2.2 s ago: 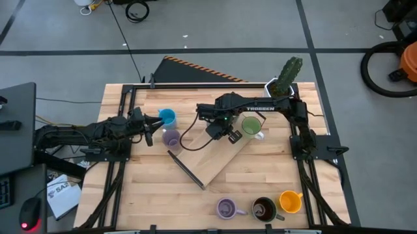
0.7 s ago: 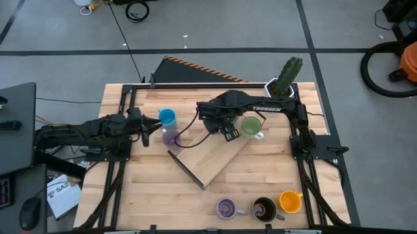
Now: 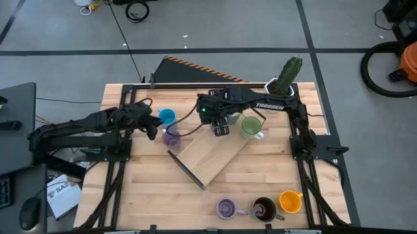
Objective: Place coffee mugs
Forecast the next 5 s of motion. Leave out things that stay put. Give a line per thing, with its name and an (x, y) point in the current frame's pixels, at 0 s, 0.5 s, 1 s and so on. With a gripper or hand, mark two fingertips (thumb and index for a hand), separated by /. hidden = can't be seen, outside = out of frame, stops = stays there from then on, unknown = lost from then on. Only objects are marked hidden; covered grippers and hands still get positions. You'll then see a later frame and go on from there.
robot's left gripper: (161, 119)/(163, 122) (165, 118)/(168, 120) (173, 118)/(175, 120) (172, 122)/(174, 124) (173, 123)/(173, 124) (190, 122)/(191, 122) (202, 142)/(203, 143) (204, 141)/(205, 142) (207, 140)/(209, 143) (206, 140)/(210, 145) (205, 136)/(207, 142)
robot's right gripper: (213, 121)/(212, 112) (213, 118)/(213, 110) (219, 121)/(219, 113) (219, 126)/(219, 118) (220, 126)/(220, 118) (230, 121)/(230, 113) (240, 119)/(241, 110) (241, 123)/(240, 115) (243, 129)/(242, 120) (251, 145)/(249, 137) (259, 176)/(256, 168)

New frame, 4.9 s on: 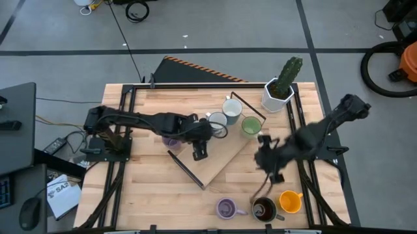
dark gray mug: (265, 209) (265, 209) hidden hidden hidden (240, 153) (234, 142) (233, 140) stops
robot's left gripper: (205, 137)/(207, 143) (201, 133)/(203, 139) (194, 125)/(195, 131) (185, 120)/(187, 126) stops
robot's right gripper: (257, 169)/(254, 160) (259, 200)/(255, 191) (260, 204)/(256, 195) (260, 197)/(257, 193) (253, 175)/(252, 173) (239, 144)/(239, 142) (233, 133)/(233, 131) (232, 133)/(232, 131) (232, 132)/(232, 128) (234, 131)/(234, 124) (253, 143)/(253, 136)

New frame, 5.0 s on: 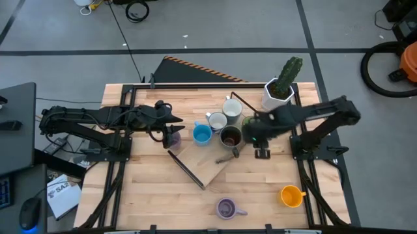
yellow mug: (291, 196) hidden hidden hidden (281, 193) (245, 177) (221, 167) (216, 158) (216, 156) stops
robot's right gripper: (253, 143)/(253, 136) (274, 181)/(273, 173) (287, 194)/(282, 188) (285, 194)/(279, 190) (276, 189)/(275, 189) (247, 169)/(246, 168) (223, 159)/(223, 158) (217, 150)/(216, 149) (218, 149)/(217, 148) (218, 148)/(218, 146) (216, 143)/(215, 138)

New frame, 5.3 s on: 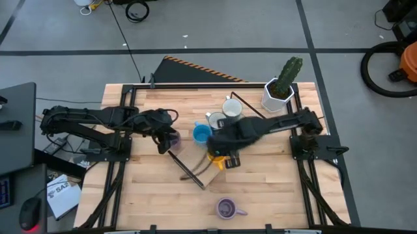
purple mug with white handle: (171, 139) (171, 139) (171, 139) (174, 140) (177, 140) (180, 140) (184, 146) (188, 151) stops
robot's left gripper: (176, 132)/(178, 137) (178, 138)/(181, 142) (178, 139)/(181, 143) (177, 141)/(180, 145) (181, 142)/(181, 142) (189, 143)/(189, 144) (190, 152)/(190, 152) (192, 155)/(193, 156) (194, 157)/(197, 161) (198, 152)/(200, 158) (202, 138)/(202, 145)
robot's right gripper: (222, 148)/(221, 142) (240, 156)/(240, 150) (243, 154)/(243, 148) (243, 156)/(243, 150) (248, 155)/(248, 149) (255, 150)/(255, 144) (257, 150)/(257, 144) (256, 150)/(257, 144) (251, 162)/(251, 156) (244, 190)/(243, 184) (238, 212)/(237, 203)

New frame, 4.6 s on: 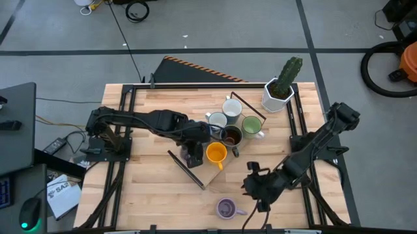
lavender mug: (227, 209) (227, 209) (227, 209) (226, 206) (223, 195) (217, 184) (210, 176) (205, 170) stops
robot's left gripper: (200, 148)/(202, 154) (201, 138)/(201, 144) (196, 131)/(197, 137) (194, 130)/(195, 137) (191, 131)/(193, 137) (189, 126)/(190, 132) (188, 122)/(189, 129) (187, 134)/(188, 142) (180, 137)/(181, 144) (179, 141)/(179, 148) (179, 141)/(179, 148)
robot's right gripper: (243, 194)/(242, 188) (237, 213)/(236, 204) (241, 217)/(242, 207) (242, 210)/(243, 205) (241, 202)/(241, 200) (230, 188)/(232, 186) (218, 179)/(220, 176) (215, 179)/(219, 174) (215, 181)/(220, 174) (219, 168)/(225, 161) (221, 166)/(227, 159)

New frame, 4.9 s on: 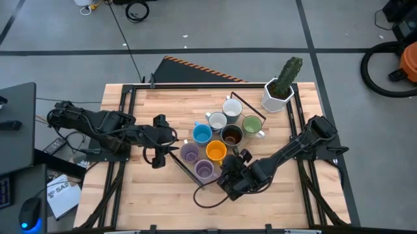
human hand: outside outside outside outside outside outside outside outside (5, 230)/(12, 213) (11, 225)/(21, 207) (12, 225)/(22, 208)
robot's left gripper: (179, 141)/(179, 148) (178, 141)/(178, 148) (171, 142)/(171, 148) (169, 133)/(169, 139) (164, 134)/(164, 140) (161, 139)/(160, 145) stops
robot's right gripper: (220, 167)/(226, 160) (224, 165)/(229, 159) (237, 164)/(240, 157) (242, 158)/(242, 152) (257, 142)/(257, 137) (261, 137)/(260, 133) stops

